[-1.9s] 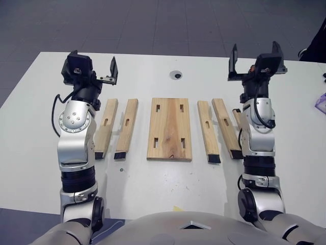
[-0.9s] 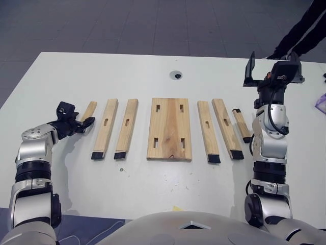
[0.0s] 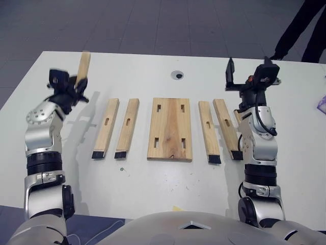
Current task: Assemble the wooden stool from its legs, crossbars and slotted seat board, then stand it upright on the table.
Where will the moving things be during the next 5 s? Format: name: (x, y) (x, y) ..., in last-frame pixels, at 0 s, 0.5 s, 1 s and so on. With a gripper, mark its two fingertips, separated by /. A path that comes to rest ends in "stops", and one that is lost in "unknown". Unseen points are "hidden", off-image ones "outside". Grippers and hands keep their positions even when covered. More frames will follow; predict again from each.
short wooden crossbar with one black end: (83, 72) (151, 63) (159, 72) (163, 76) (185, 79) (204, 83) (216, 97) (221, 112) (217, 112) (213, 112) (210, 111)
slotted wooden stool leg: (209, 132) (209, 132) (209, 132) (209, 132) (209, 132) (209, 132) (205, 132) (202, 133) (198, 132) stops
left gripper: (74, 77)/(87, 78) (143, 65)/(152, 73) (152, 73)/(160, 81) (155, 77)/(164, 85) (150, 74)/(162, 82) (140, 72)/(156, 79) (110, 73)/(139, 75) (94, 77)/(130, 75) (99, 81)/(135, 79) (102, 84)/(138, 82) (103, 85)/(138, 84)
right gripper: (231, 58)/(266, 57) (184, 47)/(193, 51) (165, 55)/(171, 58) (167, 63)/(173, 66) (188, 65)/(195, 68) (208, 69)/(215, 73) (219, 84)/(225, 87) (224, 100)/(230, 103) (220, 100)/(226, 103) (216, 100)/(222, 102) (211, 99)/(219, 102)

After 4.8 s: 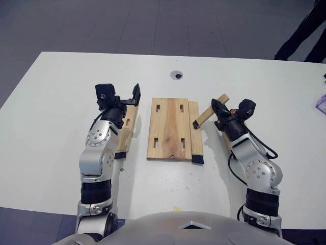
short wooden crossbar with one black end: (211, 111) (217, 107) (228, 102) (230, 103) (228, 104) (231, 106) (230, 107) (228, 107) stops
slotted wooden stool leg: (196, 132) (205, 129) (212, 125) (214, 125) (213, 125) (213, 126) (213, 126) (213, 126) (214, 125) (215, 125) (218, 125)
left gripper: (103, 85)/(138, 83) (103, 85)/(138, 84) (104, 85)/(139, 85) (106, 85)/(141, 85) (108, 86)/(142, 85) (108, 89)/(143, 89) (109, 90)/(143, 90) (111, 92)/(145, 92) (113, 92)/(147, 92) (113, 92)/(147, 92) (112, 91)/(144, 92)
right gripper: (212, 100)/(219, 102) (217, 95)/(225, 98) (228, 91)/(237, 94) (232, 91)/(241, 94) (231, 91)/(239, 95) (234, 95)/(242, 98) (232, 95)/(240, 98) (231, 95)/(239, 98) (230, 94)/(238, 97) (228, 94)/(236, 97) (225, 95)/(234, 97)

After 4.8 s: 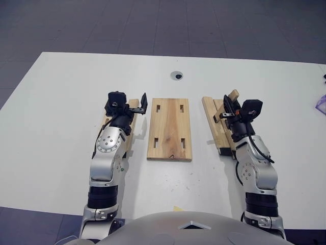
short wooden crossbar with one black end: (226, 106) (227, 106) (227, 102) (226, 100) (227, 99) (224, 96) (225, 98) (226, 95) (216, 99) (186, 111) (186, 111)
slotted wooden stool leg: (217, 126) (220, 125) (220, 121) (219, 119) (219, 118) (218, 115) (219, 116) (218, 115) (215, 115) (205, 116) (206, 116)
left gripper: (112, 92)/(145, 92) (111, 89)/(142, 91) (109, 83)/(139, 86) (110, 80)/(139, 83) (112, 79)/(141, 82) (115, 79)/(144, 82) (115, 79)/(145, 83) (117, 79)/(146, 84) (117, 79)/(146, 84) (119, 80)/(148, 85) (120, 88)/(149, 91)
right gripper: (225, 95)/(234, 97) (226, 95)/(235, 97) (224, 83)/(236, 84) (220, 65)/(240, 62) (214, 58)/(244, 51) (224, 31)/(255, 28) (203, 68)/(229, 65) (213, 39)/(236, 44) (234, 16)/(256, 25) (203, 88)/(223, 86) (203, 125)/(218, 113)

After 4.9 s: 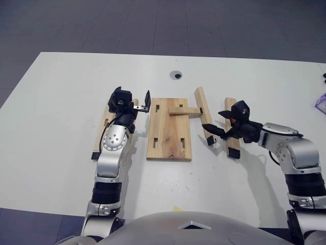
short wooden crossbar with one black end: (186, 111) (188, 114) (188, 114) (180, 104) (165, 85) (142, 93) (141, 93) (145, 70) (132, 81) (138, 104) (140, 109)
slotted wooden stool leg: (205, 116) (207, 115) (207, 111) (197, 100) (176, 81) (155, 83) (155, 84) (122, 69) (114, 85) (119, 102) (118, 105)
left gripper: (120, 86)/(149, 90) (120, 93)/(148, 95) (117, 91)/(146, 93) (122, 73)/(146, 75) (143, 53)/(155, 52) (152, 47)/(163, 43) (150, 54)/(159, 53) (105, 43)/(116, 41) (91, 60)/(99, 57) (99, 78)/(108, 75) (101, 80)/(110, 78)
right gripper: (202, 125)/(219, 113) (207, 124)/(218, 116) (209, 120)/(217, 115) (202, 111)/(209, 109) (187, 103)/(192, 103) (170, 107)/(175, 105) (168, 109)/(174, 106) (172, 112)/(178, 109) (176, 139)/(190, 126) (162, 144)/(178, 124) (156, 137)/(174, 117)

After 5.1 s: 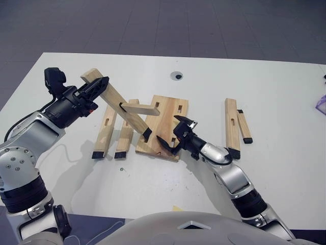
short wooden crossbar with one black end: (140, 109) (150, 116) (169, 105) (164, 88) (165, 81) (173, 92) (180, 99) (188, 110) (191, 110) (188, 103) (187, 102)
slotted wooden stool leg: (118, 104) (127, 107) (145, 91) (138, 81) (138, 79) (148, 90) (154, 89) (166, 90) (171, 89) (169, 85) (168, 84)
slotted wooden seat board: (164, 128) (166, 127) (181, 109) (188, 111) (192, 113) (192, 113) (192, 114) (198, 116) (202, 118) (202, 115) (202, 114)
short wooden crossbar with two black ends: (244, 126) (244, 126) (244, 126) (245, 126) (246, 127) hidden hidden hidden (254, 130) stops
left gripper: (100, 80)/(109, 78) (113, 83)/(122, 81) (134, 70)/(145, 68) (122, 59)/(132, 56) (119, 57)/(129, 54) (130, 68)/(141, 66) (143, 67)/(153, 66) (160, 72)/(172, 75) (166, 72)/(177, 75) (157, 49)/(173, 50) outside
right gripper: (156, 136)/(174, 116) (160, 127)/(179, 110) (178, 114)/(198, 97) (184, 112)/(209, 101) (195, 105)/(224, 100) (216, 91)/(248, 91) (221, 91)/(253, 92) (227, 87)/(259, 88) (228, 86)/(261, 88) (221, 88)/(253, 89) (218, 90)/(249, 90)

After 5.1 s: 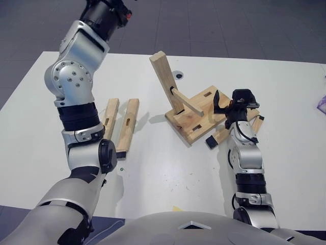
short wooden crossbar with one black end: (187, 102) (203, 103) (200, 104) (193, 108) (187, 113) (187, 114) stops
slotted wooden stool leg: (168, 84) (178, 86) (174, 88) (167, 93) (159, 99) (158, 100) (159, 103) stops
slotted wooden seat board: (202, 114) (208, 112) (204, 112) (196, 114) (189, 116) (188, 117) stops
left gripper: outside (185, 22)/(215, 21) (170, 22)/(198, 14) (156, 28)/(185, 20) (145, 31)/(175, 27) (129, 21)/(161, 18) (150, 48)/(179, 50) (53, 13)/(90, 12) (93, 105)/(117, 111) (99, 121)/(120, 128) (98, 129)/(111, 136)
right gripper: (218, 90)/(249, 90) (211, 93)/(241, 93) (207, 102)/(236, 96) (199, 108)/(227, 98) (193, 106)/(220, 99) (193, 106)/(220, 100) (192, 108)/(219, 100) (190, 108)/(216, 101) (192, 108)/(219, 102) stops

